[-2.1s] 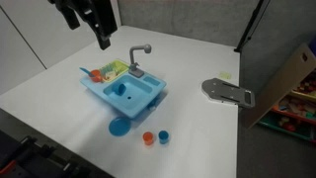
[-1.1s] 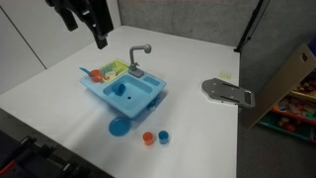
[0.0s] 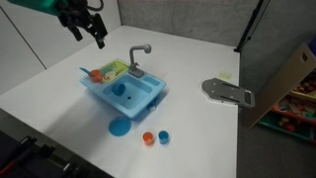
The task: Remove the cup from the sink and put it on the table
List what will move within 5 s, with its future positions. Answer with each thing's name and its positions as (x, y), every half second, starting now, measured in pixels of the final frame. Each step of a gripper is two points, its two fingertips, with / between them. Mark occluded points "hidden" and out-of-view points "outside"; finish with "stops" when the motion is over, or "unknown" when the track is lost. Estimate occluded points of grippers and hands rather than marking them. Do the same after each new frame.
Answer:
gripper: (101, 48)/(81, 41) (109, 55)/(90, 48) (109, 56)/(90, 49) (113, 64)/(95, 57) (110, 69)/(91, 64) (101, 65)/(81, 63) (107, 69)/(88, 67) (121, 79)/(104, 75) (128, 84)/(112, 77) (128, 82)/(114, 73) (124, 84)/(110, 74)

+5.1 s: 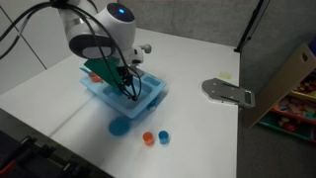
gripper: (123, 86)/(109, 75) (122, 90)/(108, 78) (122, 91)/(108, 80) (123, 89)/(109, 79) (122, 88)/(108, 77) (121, 90)/(107, 79) (121, 89)/(107, 79) (119, 87)/(110, 80) (122, 87)/(116, 82) (120, 84)/(119, 83) (121, 83)/(120, 83)

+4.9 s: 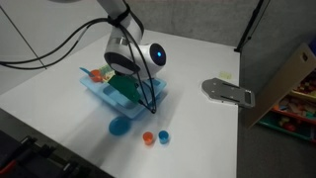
blue cup with handle: hidden hidden hidden hidden hidden hidden hidden (181, 119) (178, 122) (175, 124) (174, 123)
gripper: (121, 84)/(120, 83) (120, 79)/(120, 78) (123, 79)/(122, 78) (133, 82)/(132, 81) (146, 87)/(145, 86) (161, 96)/(160, 95) (174, 105)/(173, 105) (178, 116)/(177, 115) (174, 118)/(173, 117) (171, 119)/(170, 118) (171, 116)/(163, 110)

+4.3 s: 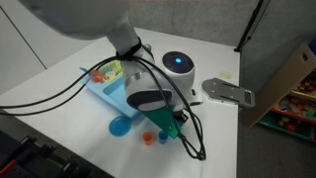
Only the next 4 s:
gripper: (172, 119)/(171, 118) (171, 118)/(166, 114) (171, 111)/(157, 101) (163, 103)/(147, 92) (154, 91)/(137, 80) (139, 74)/(122, 66) (122, 57)/(104, 51) (104, 39)/(83, 33) (86, 14)/(63, 10)

